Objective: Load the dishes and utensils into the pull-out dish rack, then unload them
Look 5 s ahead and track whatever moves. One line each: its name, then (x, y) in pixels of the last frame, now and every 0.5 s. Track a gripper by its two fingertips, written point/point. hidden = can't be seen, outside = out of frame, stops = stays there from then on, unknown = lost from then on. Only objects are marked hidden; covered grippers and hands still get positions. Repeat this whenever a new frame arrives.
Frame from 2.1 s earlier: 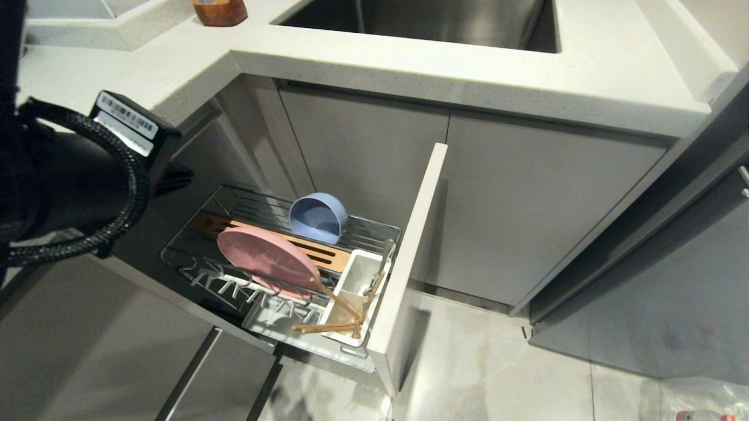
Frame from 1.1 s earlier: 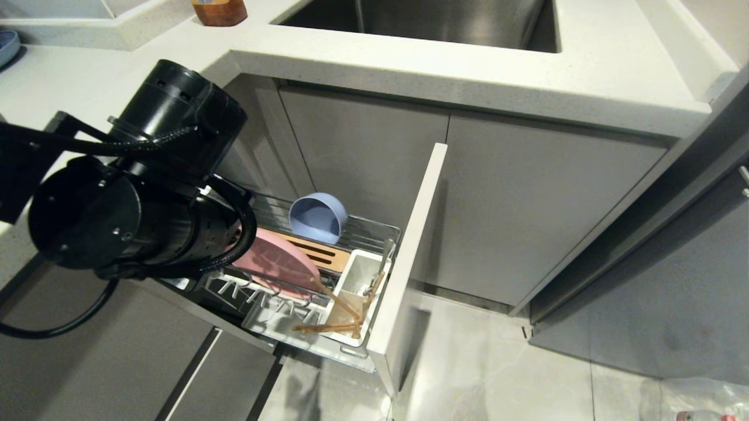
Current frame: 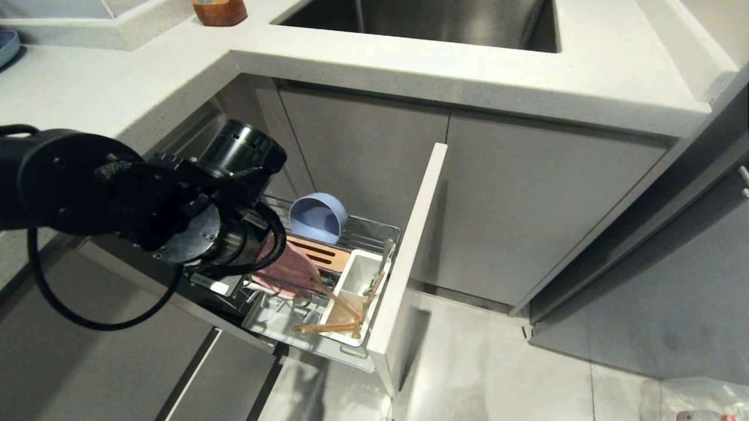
pink plate: (269, 262) (271, 263) (272, 266) (267, 261) (258, 246) (242, 224) (174, 146) (65, 74) (2, 91) hidden hidden
robot's left gripper: (234, 277)/(268, 223) (243, 277)/(275, 222) (257, 257)/(264, 244) (256, 253)/(260, 247) (242, 231)/(246, 224) (231, 174)/(231, 172) (155, 52)/(155, 49) outside outside outside outside

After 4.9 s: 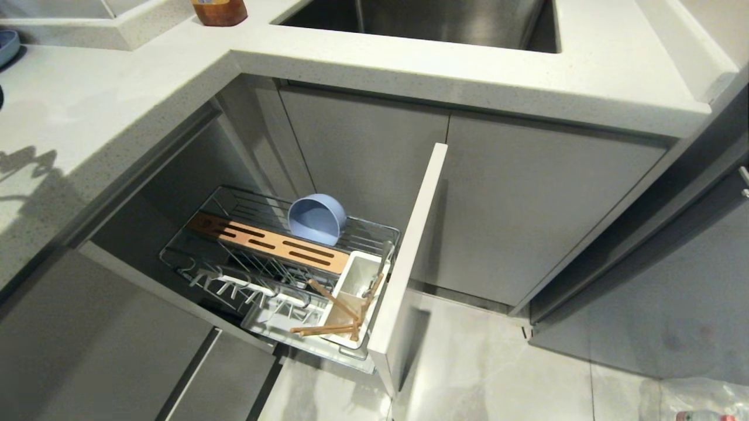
robot's left gripper: outside outside outside outside outside outside outside outside (33, 5)/(35, 4) (244, 177)/(246, 176) (284, 203)/(288, 200)

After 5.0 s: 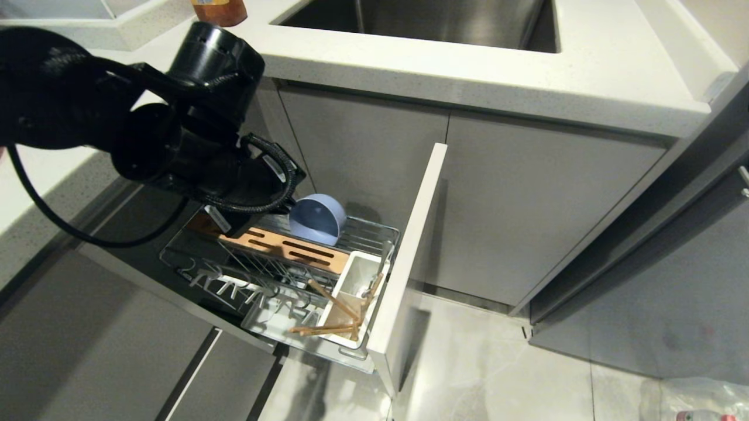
blue bowl: (317, 219) (317, 219) (317, 219) (317, 219) (316, 220) (310, 218) (289, 190) (261, 151) (113, 74) (2, 23) hidden
robot's left gripper: (284, 203)/(288, 200) (288, 224)/(318, 198) (306, 224)/(341, 192) (306, 218)/(342, 184) (312, 210)/(332, 192) (320, 200)/(322, 199) (310, 178)/(311, 178) (287, 129)/(287, 128) outside outside outside

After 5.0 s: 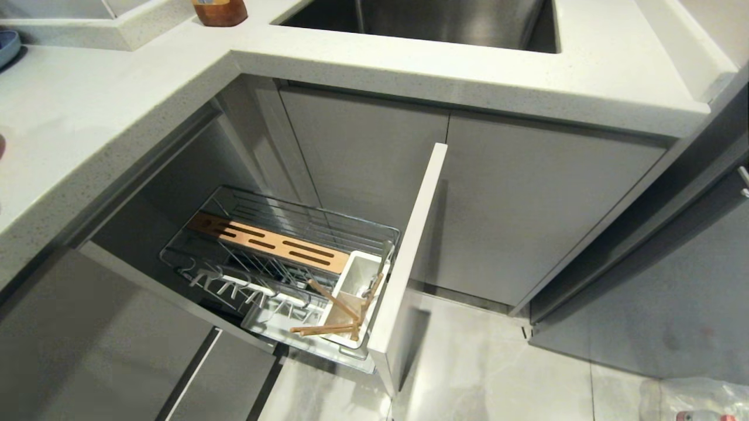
robot's left gripper: outside outside outside outside outside outside outside outside (102, 128)/(103, 127) (239, 256)/(247, 252) (277, 280)/(320, 259)

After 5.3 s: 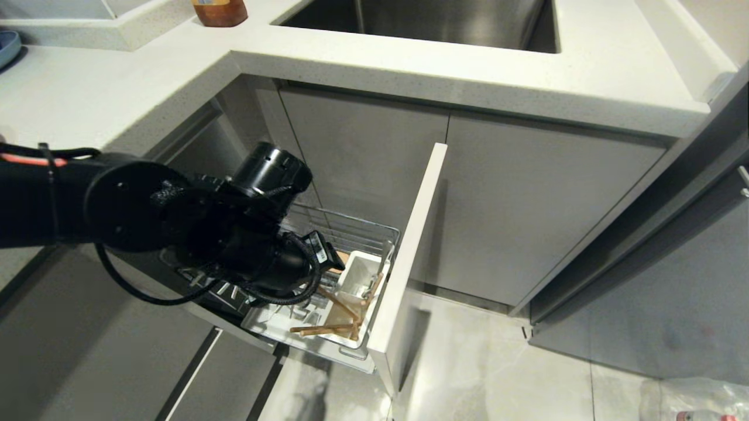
wooden chopstick: (336, 302) (336, 302) (337, 301) (337, 297) (333, 289) (322, 281) (307, 272) (277, 252) (186, 189) (88, 113) (15, 54)
robot's left gripper: (290, 290)/(339, 264) (293, 296)/(344, 267) (310, 287)/(332, 274) (319, 281)/(323, 279) (310, 262)/(314, 259) (291, 258)/(295, 255) (271, 240)/(275, 237) (233, 223)/(238, 219) (143, 156)/(148, 151) outside outside

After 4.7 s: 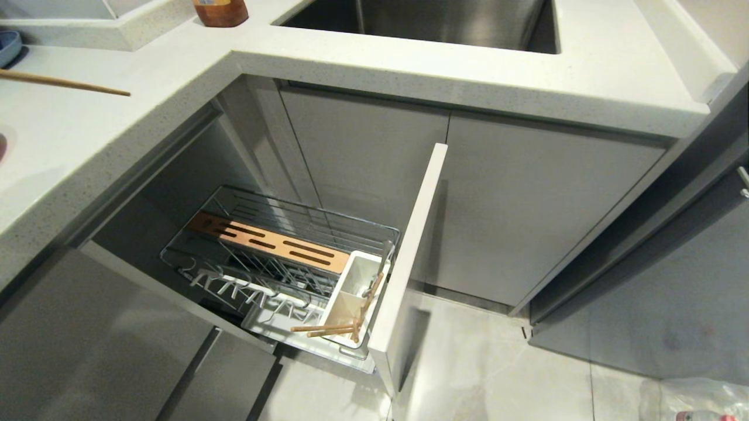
wooden chopstick: (49, 81) (6, 47) hidden hidden hidden hidden hidden hidden hidden hidden (80, 123)

